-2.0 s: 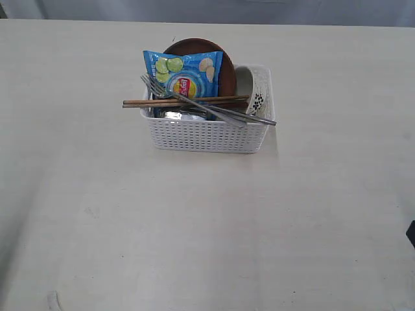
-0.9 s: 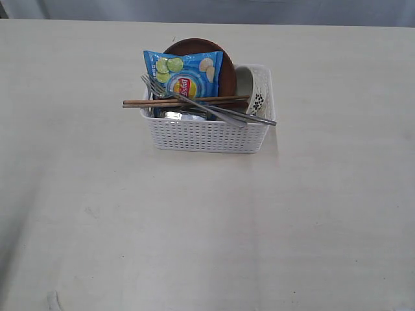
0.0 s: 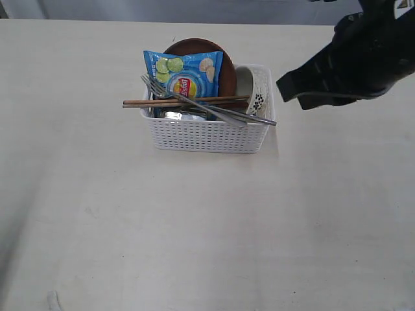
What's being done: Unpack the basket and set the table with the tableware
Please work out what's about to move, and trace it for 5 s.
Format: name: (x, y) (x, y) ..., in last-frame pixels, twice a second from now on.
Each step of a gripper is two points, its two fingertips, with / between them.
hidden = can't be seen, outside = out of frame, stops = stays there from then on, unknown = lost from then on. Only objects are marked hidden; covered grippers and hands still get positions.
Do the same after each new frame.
silver fork: (193, 102) (193, 102) (193, 102) (193, 102) (193, 102) (193, 102) (193, 102) (193, 102) (191, 95) (172, 96) (152, 96)
silver table knife: (219, 109) (219, 109) (219, 109) (219, 109) (219, 109) (219, 109) (219, 109) (219, 109) (212, 105) stops
robot's right gripper: (305, 101)/(305, 100) (288, 76)/(288, 76) (257, 65)/(257, 65) (225, 82)/(226, 82) (196, 90)/(204, 88) (172, 84)/(188, 75) (180, 92)/(194, 82) (187, 103)/(199, 92) (184, 101)/(190, 95) (184, 70)/(186, 68) (156, 81)/(158, 80)

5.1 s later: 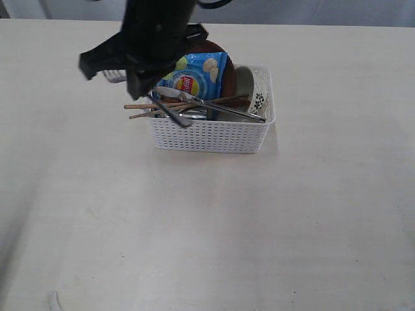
silver fork: (148, 97) (78, 146) (124, 178) (131, 179) (132, 181) (133, 182) stops
silver table knife: (209, 104) (209, 104) hidden hidden hidden hidden (209, 104) (209, 104) (209, 104) (210, 104) (212, 97)
robot's right gripper: (133, 94)/(136, 93) (78, 158)/(82, 157) (124, 172)/(127, 172) (132, 171)/(135, 172) (133, 172)/(139, 172) (123, 165)/(146, 165) (149, 125)/(155, 121) (230, 61)/(232, 60) (202, 100)/(217, 86) (203, 112)/(215, 101) (208, 105)/(210, 103)

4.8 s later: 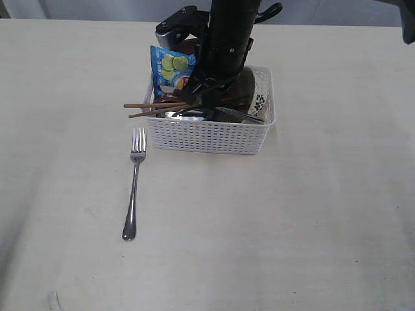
silver table knife: (211, 104) (208, 86) (179, 72) (27, 126) (76, 159) (86, 182) (98, 189) (111, 186) stops
robot's right gripper: (208, 108)/(210, 106) (206, 82)/(208, 80) (163, 67)/(167, 66) (19, 114)/(25, 114) (73, 154)/(78, 155) (84, 186)/(89, 187) (100, 183)/(104, 185) (112, 182)/(116, 183) (112, 182)/(116, 183) (105, 180)/(122, 185) (94, 173)/(103, 173)

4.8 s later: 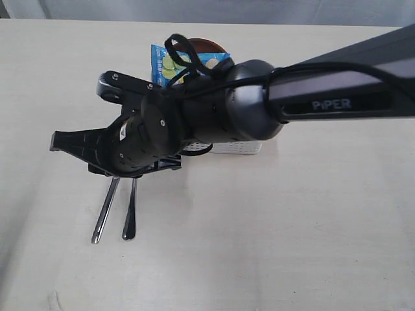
robot's right gripper: (93, 166)/(113, 168) (90, 209)/(90, 209) (85, 234)/(85, 234) (77, 236)/(77, 236) (75, 234)/(75, 234) (81, 236)/(81, 236) (88, 233)/(88, 233) (94, 231)/(94, 231) (98, 229)/(98, 229) (64, 173)/(64, 173) (180, 93)/(180, 93)

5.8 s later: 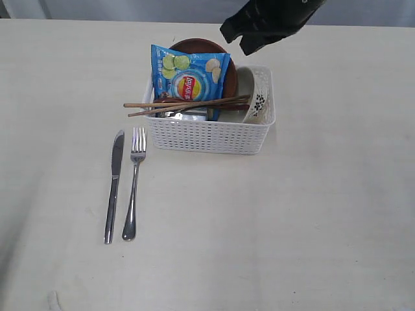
blue bag of chips: (189, 82) (189, 82) (189, 82) (189, 82) (189, 80) (187, 64) (217, 28) (292, 10) (307, 51) (310, 64) (310, 65)
brown round plate: (196, 76) (196, 76) (196, 76) (196, 76) (196, 75) (191, 60) (220, 27) (295, 10) (314, 57) (316, 75) (314, 79)
robot's right gripper: (245, 49)/(245, 49) (218, 50)/(240, 36) (229, 46)/(244, 37) (217, 63)/(226, 53) (213, 66)/(221, 57) (212, 47)/(215, 44) outside outside (345, 60)/(349, 65) (341, 66)/(349, 76) (371, 0)/(384, 19)

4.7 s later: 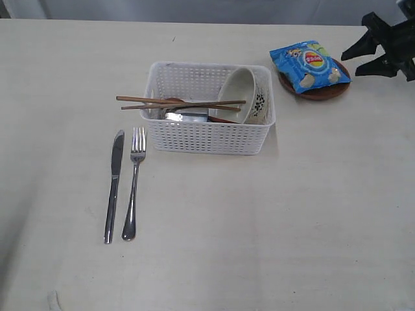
pair of wooden chopsticks: (181, 104) (181, 104) (181, 104) (181, 104) (181, 103) (180, 100) (221, 57) (272, 3) hidden hidden (400, 155)
robot's right gripper: (341, 58)/(354, 74) outside (179, 43)/(189, 30) (161, 102)/(172, 82) (160, 112)/(170, 92) (163, 99)/(165, 96) (157, 69)/(158, 66) outside outside (413, 98)/outside (390, 147)/(394, 148)

